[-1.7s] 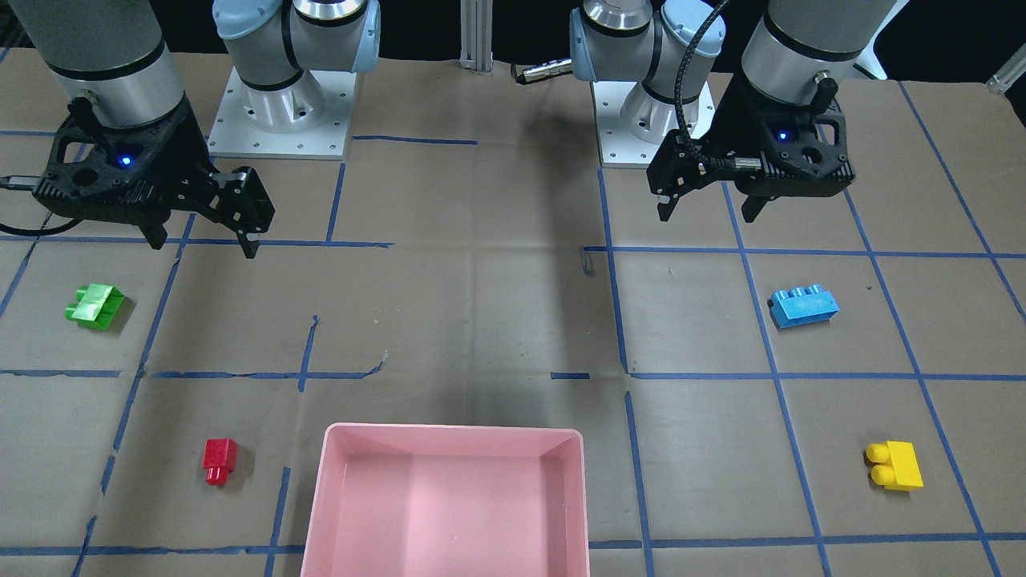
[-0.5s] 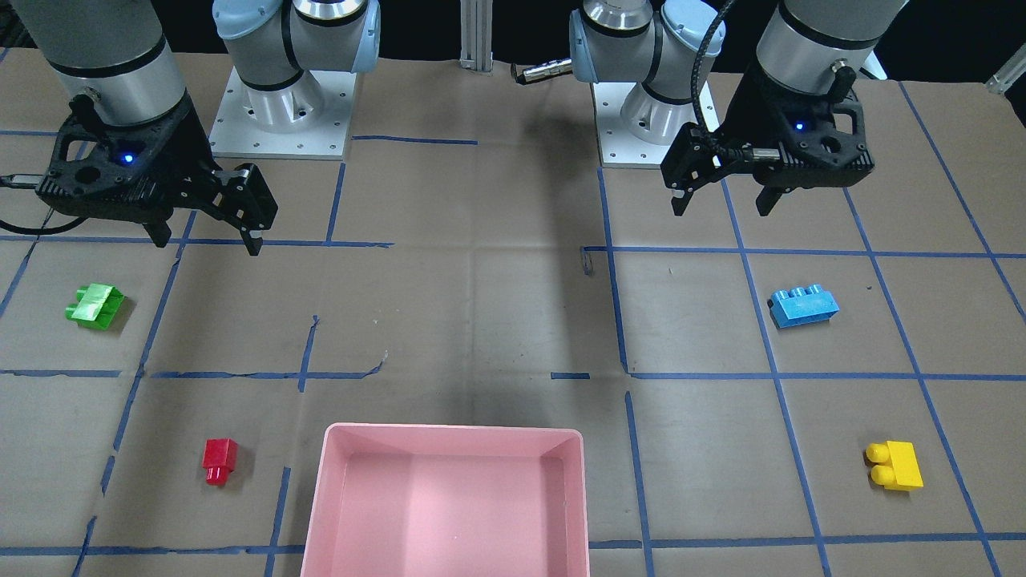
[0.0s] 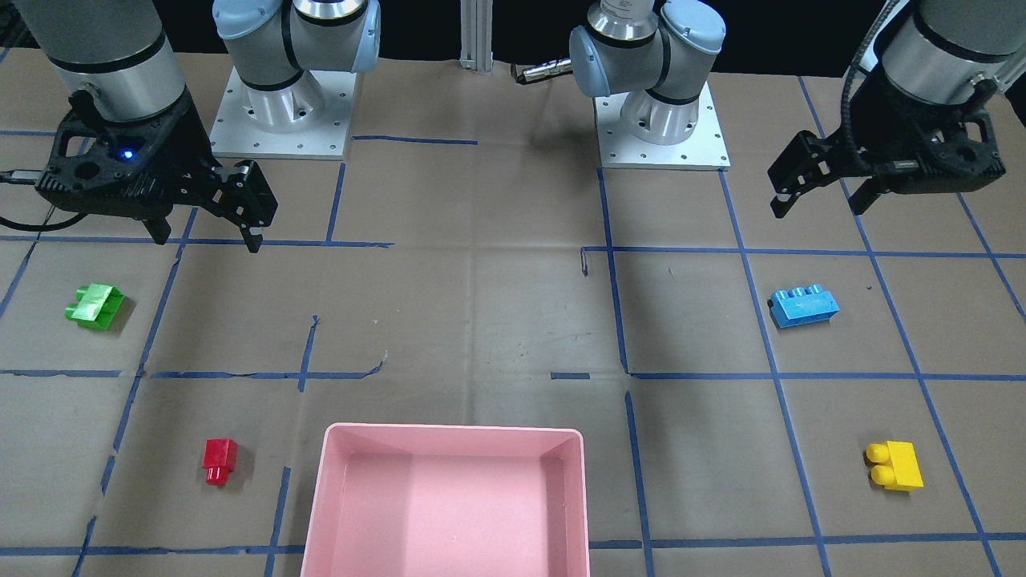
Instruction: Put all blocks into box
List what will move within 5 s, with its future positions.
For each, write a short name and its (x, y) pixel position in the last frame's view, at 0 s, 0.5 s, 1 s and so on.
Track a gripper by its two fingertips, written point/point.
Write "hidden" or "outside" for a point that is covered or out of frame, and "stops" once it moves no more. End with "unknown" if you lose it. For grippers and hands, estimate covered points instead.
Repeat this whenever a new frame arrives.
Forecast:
robot's left gripper: (849, 210)/(778, 213) (899, 204)/(840, 206) (898, 223)/(841, 216) (893, 244)/(838, 210) (876, 256)/(845, 205) (863, 269)/(846, 218) (840, 294)/(824, 246) (819, 302)/(799, 256) (814, 319)/(792, 275) (806, 325)/(785, 281) (800, 322)/(781, 279)
robot's right gripper: (255, 249)/(171, 241) (257, 250)/(173, 242) (264, 252)/(184, 244) (271, 248)/(192, 242) (248, 244)/(165, 244) (142, 246)/(55, 244) (48, 238)/outside (47, 248)/outside (50, 268)/outside (54, 282)/outside (65, 292)/outside

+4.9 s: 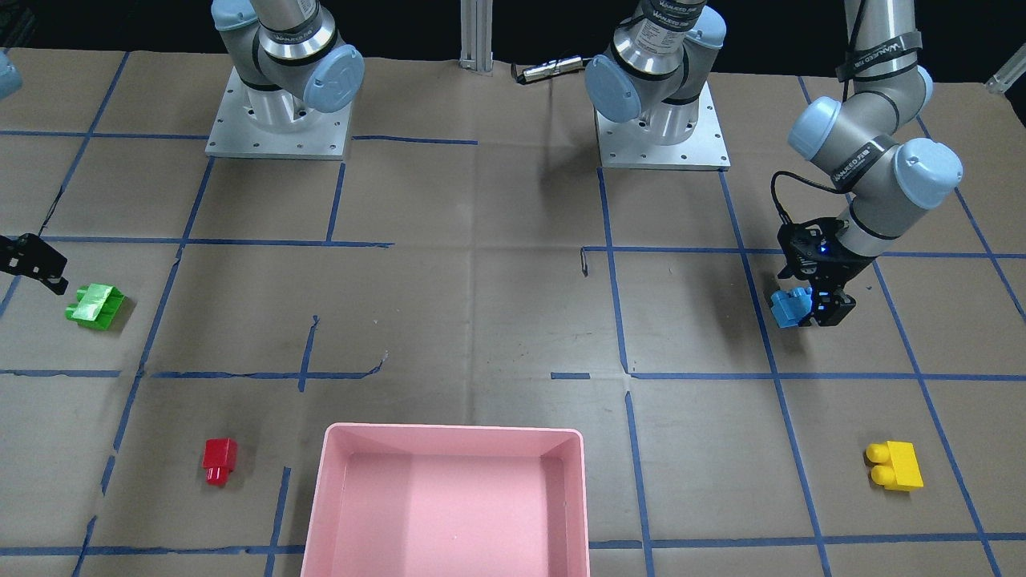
blue block: (803, 306) (803, 306) (805, 306) (811, 305) (825, 303) (874, 293) (910, 293) (816, 401) (687, 470) (547, 475) (537, 504)
green block: (95, 306) (95, 306) (95, 306) (95, 306) (94, 306) (94, 308) (91, 309) (66, 302) (34, 305) (3, 332) (9, 381)
robot's left gripper: (800, 323)/(781, 279) (799, 320)/(781, 277) (794, 318)/(778, 278) (795, 317)/(784, 289) (826, 319)/(812, 290) (902, 297)/(879, 264) (921, 311)/(885, 274) (855, 404)/(808, 374) (708, 481)/(653, 466) (561, 496)/(508, 490) (551, 528)/(498, 523)
robot's right gripper: (61, 290)/outside (86, 295)/(23, 295) (105, 291)/(47, 290) (110, 295)/(54, 294) (111, 302)/(54, 305) (113, 306)/(56, 310) (115, 304)/(60, 310) (98, 300)/(58, 305) (54, 294)/(10, 298) outside outside

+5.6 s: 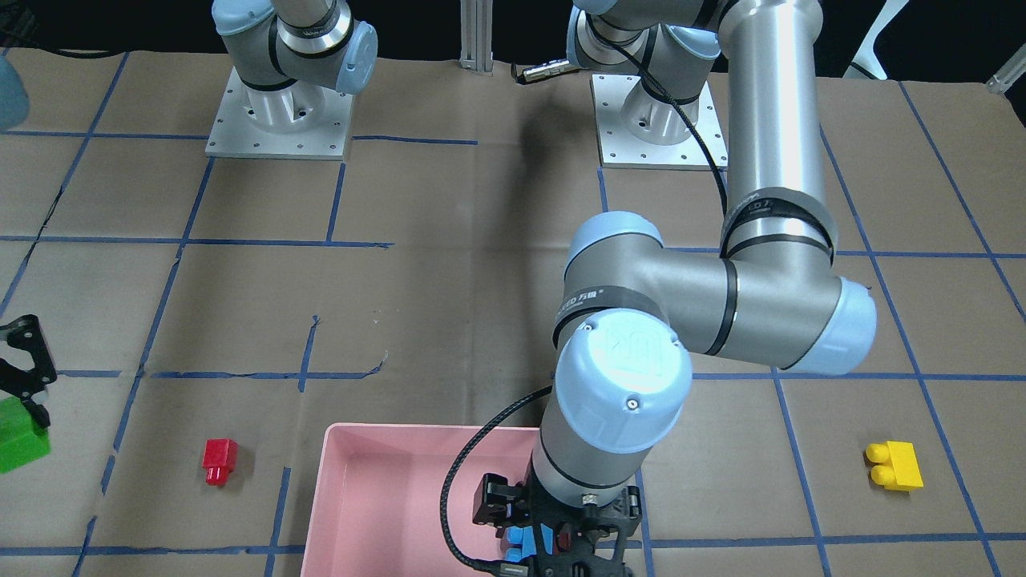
green block: (14, 436) (203, 468) (330, 492) (454, 516) (468, 529) (467, 539) stops
yellow block: (895, 465) (895, 465) (895, 465) (895, 465) (895, 465) (895, 465) (895, 465) (896, 465) (937, 466) (967, 478) (765, 495)
robot's left gripper: (593, 532)/(511, 525) (776, 447)/(684, 451) (972, 419)/(891, 424) outside/(979, 416) (992, 443)/(938, 447) (931, 469)/(878, 473) (912, 467)/(861, 469) (904, 465)/(867, 464) (935, 464)/(896, 463) (978, 471)/(930, 467) (799, 495)/(749, 500)
robot's right gripper: (49, 426)/outside (229, 456)/(162, 489) (423, 486)/(367, 517) (489, 508)/(437, 540) (494, 482)/(419, 529) (372, 440)/(291, 478) (272, 403)/(195, 422) (265, 436)/(194, 444) (242, 449)/(174, 451) (239, 458)/(172, 459) (248, 449)/(189, 450)

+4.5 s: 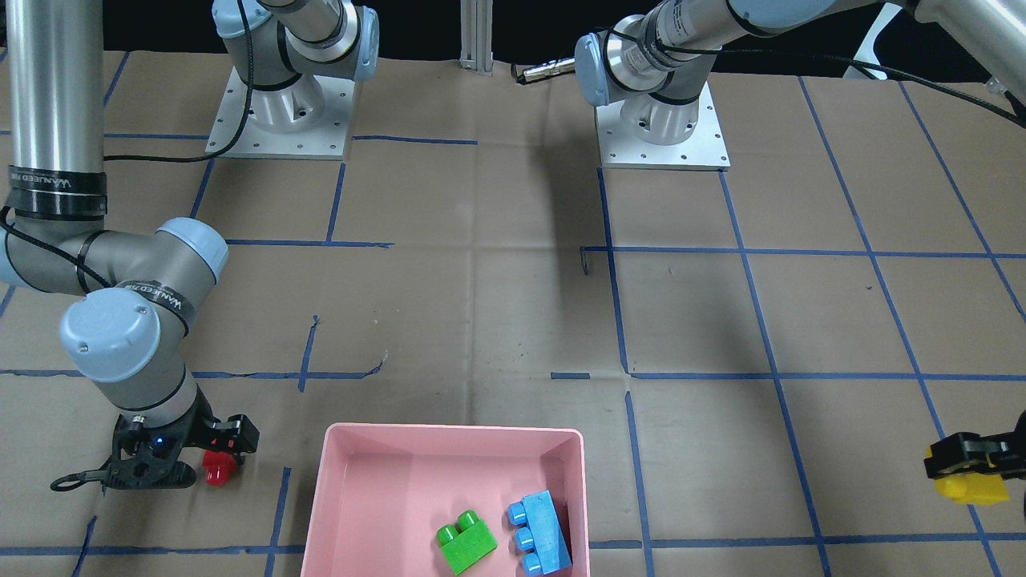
yellow block: (968, 479) (756, 496) (600, 508) hidden hidden hidden (539, 513) stops
red block: (218, 463) (217, 463) (215, 463) (208, 463) (224, 480) (259, 513) (303, 544) (427, 548) (436, 537) (403, 517) (370, 497)
robot's left gripper: (975, 472)/(927, 469) (788, 494)/(738, 501) (582, 496)/(533, 507) (546, 518)/(500, 529) (587, 508)/(511, 525) (715, 427)/(632, 437) (818, 313)/(741, 312) (789, 262)/(712, 261) (751, 251)/(671, 245) (749, 238)/(671, 232) (753, 233)/(674, 227)
robot's right gripper: (240, 457)/(173, 458) (248, 449)/(189, 450) (241, 455)/(188, 455) (227, 457)/(202, 457) (215, 454)/(189, 454) (211, 485)/(180, 496) (325, 534)/(297, 559) (439, 536)/(418, 564) (449, 529)/(423, 563) (454, 494)/(403, 560) (432, 469)/(374, 536)

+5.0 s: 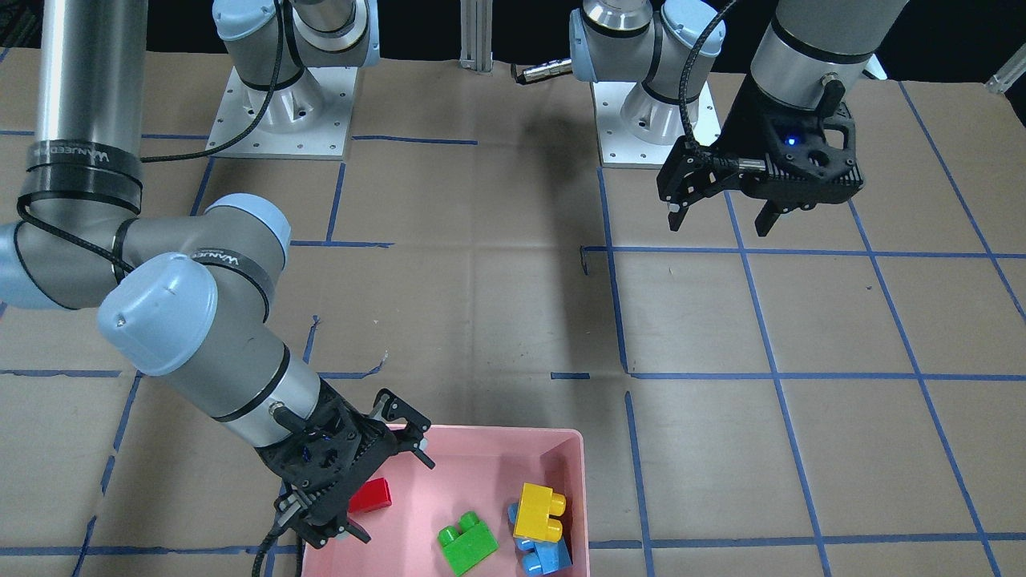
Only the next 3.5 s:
robot's right gripper: (425, 463)/(367, 529) (355, 362)/(285, 416) (322, 241)/(240, 264) (324, 173)/(250, 175) (308, 173)/(234, 167) (304, 180)/(229, 174) stops

